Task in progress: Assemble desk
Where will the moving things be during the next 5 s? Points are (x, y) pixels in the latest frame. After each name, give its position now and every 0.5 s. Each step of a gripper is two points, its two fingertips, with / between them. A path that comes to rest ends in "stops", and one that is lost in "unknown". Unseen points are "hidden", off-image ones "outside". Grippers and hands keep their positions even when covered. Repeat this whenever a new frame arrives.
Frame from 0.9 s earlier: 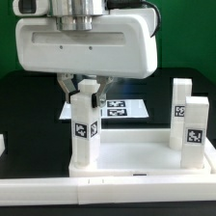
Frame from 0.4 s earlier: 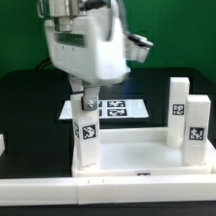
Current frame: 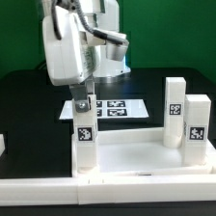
gripper: (87, 106)/(84, 110) (76, 105)/(98, 110) (69, 109)/(108, 111) (75, 113)/(99, 115) (85, 113)/(90, 118) (91, 113)/(89, 119) (76, 109)/(99, 117) (69, 113)/(111, 115) (80, 114)/(96, 116) (89, 114)/(91, 120) (87, 113)/(83, 123)

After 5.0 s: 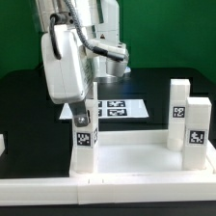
gripper: (87, 113)/(83, 123) (72, 113)/(95, 121) (58, 120)/(102, 118) (72, 119)/(89, 120) (85, 117)/(88, 122) (89, 115)/(79, 125) (76, 115)/(96, 123) (71, 119)/(115, 121) (77, 120)/(100, 122) (82, 118)/(86, 124) (85, 118)/(82, 125)

